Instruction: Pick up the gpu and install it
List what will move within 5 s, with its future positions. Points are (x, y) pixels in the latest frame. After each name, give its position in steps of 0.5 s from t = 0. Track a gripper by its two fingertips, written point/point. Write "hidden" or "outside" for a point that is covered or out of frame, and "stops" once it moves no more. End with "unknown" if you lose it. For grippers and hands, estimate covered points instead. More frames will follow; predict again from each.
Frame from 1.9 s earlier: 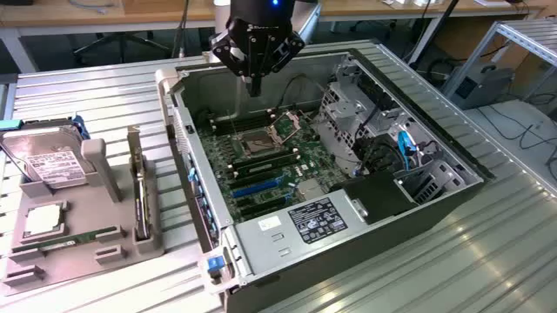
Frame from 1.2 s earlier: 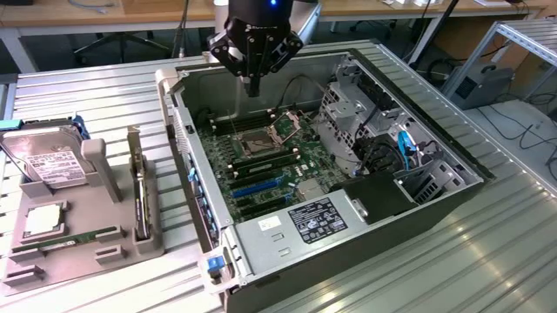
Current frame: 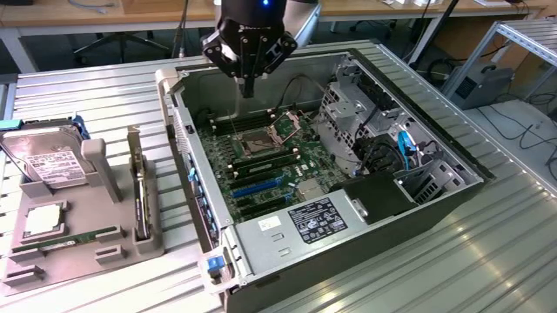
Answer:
gripper: (246, 93)/(246, 94) (243, 94)/(242, 94) (241, 94)/(240, 95) (238, 95)/(238, 95) (237, 95)/(236, 95) (235, 96)/(235, 96) (234, 96)/(233, 96) (232, 96)/(232, 96) (230, 97)/(229, 97) (227, 97)/(227, 97) (225, 98)/(224, 98)

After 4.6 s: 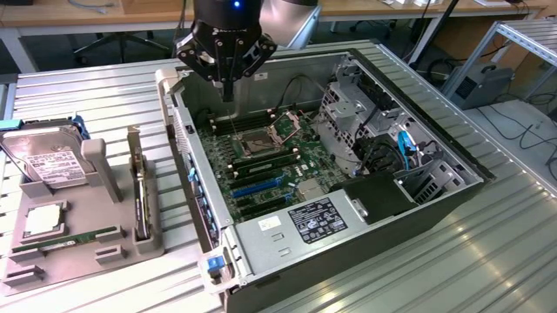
gripper: (227, 97)/(226, 97) (224, 98)/(224, 98) (222, 98)/(222, 98) (220, 99)/(219, 99) (218, 99)/(217, 99) (213, 100)/(212, 100) (210, 100)/(210, 100) (208, 101)/(208, 101) (205, 101)/(205, 101) (203, 102)/(202, 102) (199, 102)/(198, 102)

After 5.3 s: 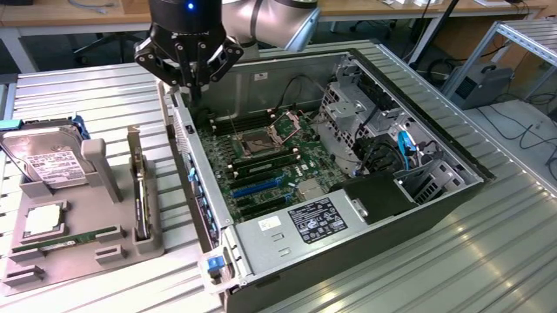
gripper: (196, 103)/(196, 103) (192, 103)/(192, 103) (188, 104)/(188, 104) (185, 105)/(184, 105) (180, 105)/(180, 105) (177, 106)/(177, 106) (174, 106)/(174, 106) (171, 107)/(171, 107) (168, 107)/(168, 107) (166, 108)/(165, 108) (160, 109)/(159, 109)

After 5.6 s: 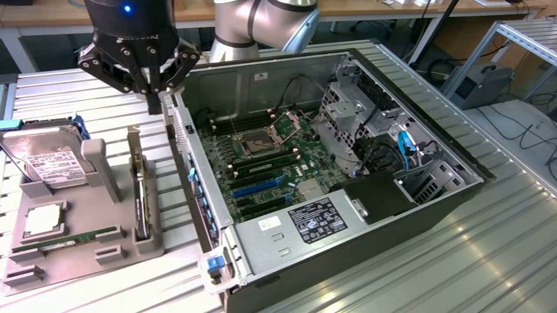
gripper: (156, 109)/(156, 110) (153, 110)/(152, 110) (149, 111)/(149, 111) (146, 111)/(145, 111) (141, 112)/(140, 112) (136, 113)/(135, 113) (132, 114)/(131, 114) (128, 114)/(128, 114) (125, 115)/(124, 115) (120, 116)/(119, 116) (116, 116)/(116, 116)

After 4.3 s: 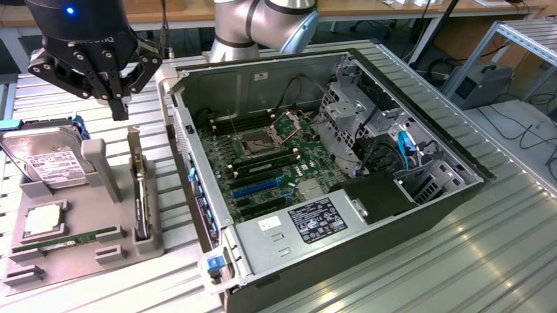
gripper: (122, 115)/(121, 115) (118, 116)/(117, 116) (114, 117)/(114, 117) (110, 117)/(109, 117) (107, 118)/(106, 118) (103, 118)/(103, 118) (99, 119)/(99, 119) (95, 120)/(95, 120) stops

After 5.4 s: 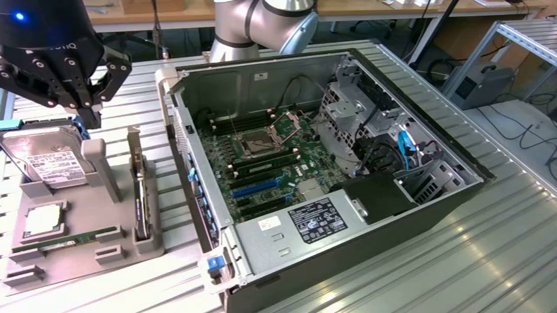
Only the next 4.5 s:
gripper: (95, 124)/(94, 124) (95, 127)/(94, 127) (95, 130)/(95, 130) (96, 134)/(95, 135) (96, 138)/(96, 138) (97, 143)/(96, 143) (97, 149)/(97, 149) (98, 154)/(97, 154) (98, 160)/(98, 160) (99, 162)/(98, 162)

